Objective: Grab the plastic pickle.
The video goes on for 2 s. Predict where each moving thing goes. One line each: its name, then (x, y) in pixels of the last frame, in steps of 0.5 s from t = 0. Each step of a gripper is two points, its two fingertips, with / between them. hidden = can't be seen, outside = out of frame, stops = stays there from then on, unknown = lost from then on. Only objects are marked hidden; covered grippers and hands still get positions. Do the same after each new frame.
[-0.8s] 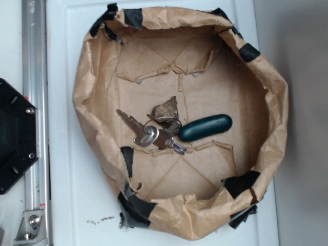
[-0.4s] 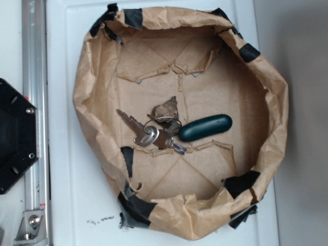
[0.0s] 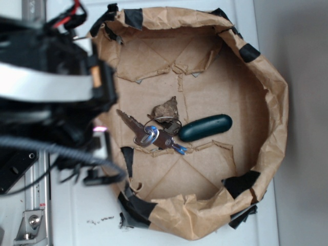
dark green plastic pickle: (206, 128) (208, 129) (211, 130) (210, 131) (195, 134)
black robot gripper: (101, 141)/(86, 52) (149, 149)/(136, 61) (196, 157)/(186, 70) (230, 163)/(222, 78) (211, 161)/(204, 81)

